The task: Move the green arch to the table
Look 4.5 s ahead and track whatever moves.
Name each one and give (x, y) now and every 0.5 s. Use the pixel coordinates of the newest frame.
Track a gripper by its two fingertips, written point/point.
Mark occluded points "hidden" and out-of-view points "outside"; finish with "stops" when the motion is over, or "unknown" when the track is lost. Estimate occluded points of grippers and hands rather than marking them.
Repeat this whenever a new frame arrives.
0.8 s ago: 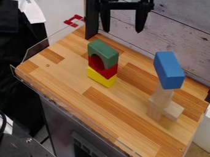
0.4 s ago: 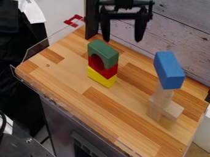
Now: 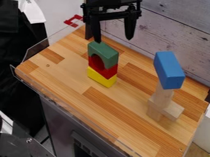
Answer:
green arch block: (103, 53) (103, 53) (103, 53) (104, 53) (103, 49) (108, 41) (114, 37) (117, 45) (118, 51) (120, 55)
black robot gripper: (98, 43)/(129, 40) (98, 46)/(126, 39) (94, 53)/(120, 44) (95, 58)/(117, 51) (97, 55)/(115, 49) (102, 47)/(117, 41) (108, 42)/(123, 37) (112, 49)/(126, 44) (116, 55)/(128, 50) (117, 58)/(130, 53)

